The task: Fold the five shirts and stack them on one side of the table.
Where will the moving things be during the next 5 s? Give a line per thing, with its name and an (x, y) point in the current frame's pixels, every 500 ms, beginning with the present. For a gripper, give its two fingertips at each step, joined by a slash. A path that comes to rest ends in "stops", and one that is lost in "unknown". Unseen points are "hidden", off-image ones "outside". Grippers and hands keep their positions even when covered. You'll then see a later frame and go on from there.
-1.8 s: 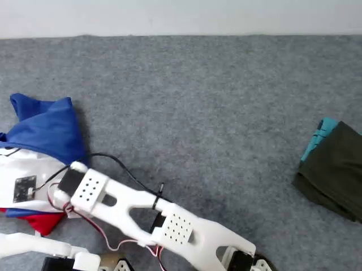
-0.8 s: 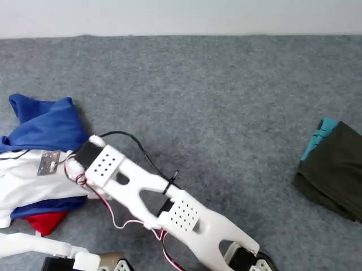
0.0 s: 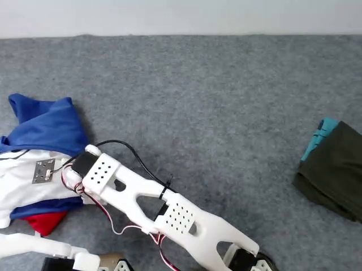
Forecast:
white printed T-shirt: (34, 180) (35, 180) (42, 172) (77, 171) (112, 169) (139, 166) (162, 163) (185, 160) (188, 153) (187, 145) (186, 137)
blue shirt: (44, 155) (44, 155) (51, 150) (57, 149) (63, 147) stops
left gripper: outside outside outside outside (90, 192)/(76, 189) (104, 188)/(90, 183) (126, 181)/(114, 173) (148, 174)/(137, 163) (150, 169)/(138, 158) (147, 165)/(134, 155) (144, 161)/(130, 152)
right gripper: (78, 186)/(83, 196) (83, 186)/(85, 191) (106, 141)/(110, 147) (135, 131)/(138, 136) (163, 121)/(165, 126) (189, 114)/(192, 119) (215, 109)/(217, 114) (240, 104)/(242, 109) (249, 102)/(251, 107) (254, 101)/(257, 106) (260, 100)/(262, 105)

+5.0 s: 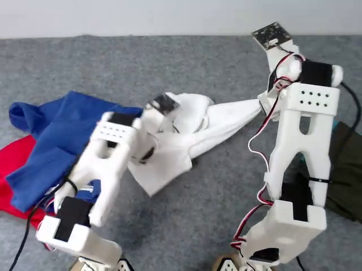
white printed T-shirt: (186, 137) (188, 137) (190, 135) (190, 136) (191, 137) (191, 132) (194, 113) (197, 96) (193, 100) (189, 104) (175, 95)
left gripper: (144, 161)/(130, 152) (149, 157)/(135, 148) (163, 169)/(148, 159) (157, 174)/(146, 167) (151, 179)/(144, 175) (139, 161)/(134, 159) (110, 95)/(104, 93) (80, 42)/(72, 39) (64, 34)/(53, 33) (48, 25)/(35, 27) (22, 23)/(6, 18)
right gripper: (260, 100)/(262, 105) (259, 103)/(261, 108) (257, 106)/(259, 111) (255, 106)/(257, 111) (253, 106)/(256, 111) (256, 98)/(259, 103) (271, 75)/(276, 76) (286, 56)/(295, 52) (287, 52)/(297, 46) (288, 48)/(299, 41) (318, 38)/(329, 33)

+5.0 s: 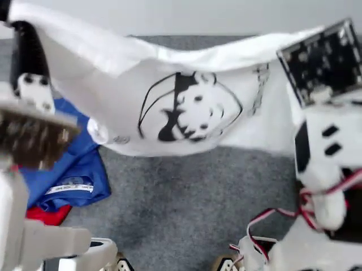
white printed T-shirt: (175, 95) (167, 144) (176, 139) (181, 129) (181, 112) (181, 110) (175, 120) (173, 147) (174, 148) stops
left gripper: (22, 23)/(6, 18) (11, 55)/(1, 48) (70, 45)/(61, 39) (104, 32)/(97, 27) (103, 15)/(96, 11) (103, 21)/(95, 18) (93, 19)/(85, 16) (109, 116)/(102, 113) (103, 124)/(97, 121) (98, 131)/(91, 129) (96, 134)/(89, 132)
right gripper: (318, 38)/(329, 33) (308, 93)/(321, 88) (294, 91)/(305, 87) (282, 83)/(292, 77) (272, 65)/(283, 54) (266, 63)/(276, 51) (275, 91)/(283, 86) (250, 168)/(253, 173) (230, 183)/(233, 189) (209, 198)/(212, 204) (197, 208)/(200, 213)

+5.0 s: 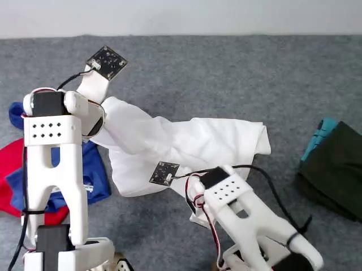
white printed T-shirt: (176, 150) (176, 150) (176, 150) (175, 148) (174, 141) (177, 129) (181, 121) (178, 138) (174, 154) (177, 159) (189, 146)
left gripper: (96, 134)/(89, 132) (96, 134)/(89, 132) (96, 134)/(89, 132) (97, 130)/(90, 128) (85, 104)/(78, 101) (54, 66)/(43, 57) (24, 51)/(6, 27) (21, 65)/(4, 42) (18, 79)/(2, 56) (43, 78)/(30, 59) (111, 55)/(103, 45)
right gripper: (197, 208)/(200, 213) (192, 199)/(196, 208) (200, 189)/(204, 199) (208, 181)/(213, 188) (229, 139)/(235, 142) (275, 85)/(285, 81) (335, 55)/(348, 42) (331, 77)/(343, 64) (326, 98)/(338, 86) (315, 104)/(325, 94) (292, 86)/(301, 81)

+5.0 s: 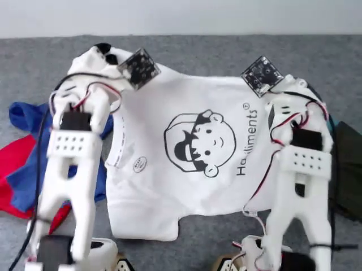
white printed T-shirt: (189, 146) (189, 123) (189, 136) (190, 148) (192, 156) (191, 157) stops
left gripper: (111, 55)/(103, 45) (120, 18)/(112, 8) (129, 57)/(121, 51) (135, 99)/(128, 96) (134, 156)/(127, 153) (130, 172)/(121, 168) (127, 188)/(116, 182) (119, 195)/(106, 188) (76, 185)/(63, 184) (37, 186)/(24, 191) (33, 189)/(20, 194)
right gripper: (292, 86)/(301, 81) (287, 64)/(296, 59) (279, 93)/(286, 93) (272, 121)/(277, 125) (268, 148)/(273, 153) (273, 151)/(281, 158) (279, 154)/(289, 162) (266, 153)/(277, 163) (203, 153)/(213, 164) (147, 164)/(155, 178) (126, 173)/(134, 186)

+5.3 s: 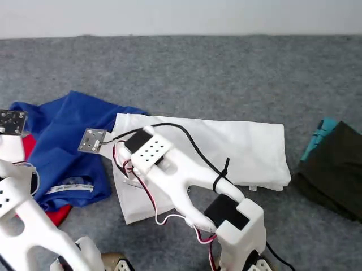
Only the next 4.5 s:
white printed T-shirt: (189, 159) (189, 159) (189, 159) (190, 159) (193, 157) (194, 157) (187, 164) (190, 162) (191, 161) (186, 166)
right gripper: (123, 171)/(131, 185) (122, 191)/(130, 204) (121, 210)/(128, 222) (122, 207)/(127, 215) (125, 189)/(130, 196) (124, 175)/(129, 184) (113, 204)/(118, 211) (115, 187)/(120, 193) (117, 181)/(121, 187) (108, 179)/(115, 190)

